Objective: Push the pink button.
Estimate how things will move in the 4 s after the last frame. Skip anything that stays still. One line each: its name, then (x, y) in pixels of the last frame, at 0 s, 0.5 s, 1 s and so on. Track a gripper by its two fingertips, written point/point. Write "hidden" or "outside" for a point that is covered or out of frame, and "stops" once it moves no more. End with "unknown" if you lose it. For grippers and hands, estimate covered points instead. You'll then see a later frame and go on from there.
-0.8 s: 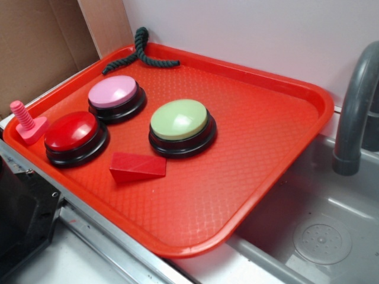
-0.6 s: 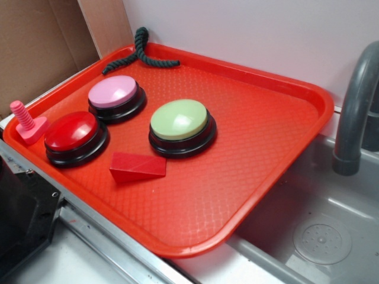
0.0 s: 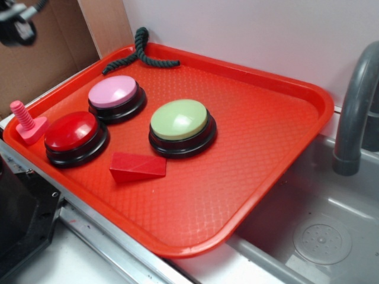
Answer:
robot's right gripper: (3, 47)/(36, 50) (20, 63)/(47, 71) (20, 62)/(47, 69) (69, 52)/(99, 62) (98, 72)/(131, 77) (112, 85)/(148, 87) (94, 65)/(125, 72) (78, 36)/(106, 45) (72, 21)/(98, 31)

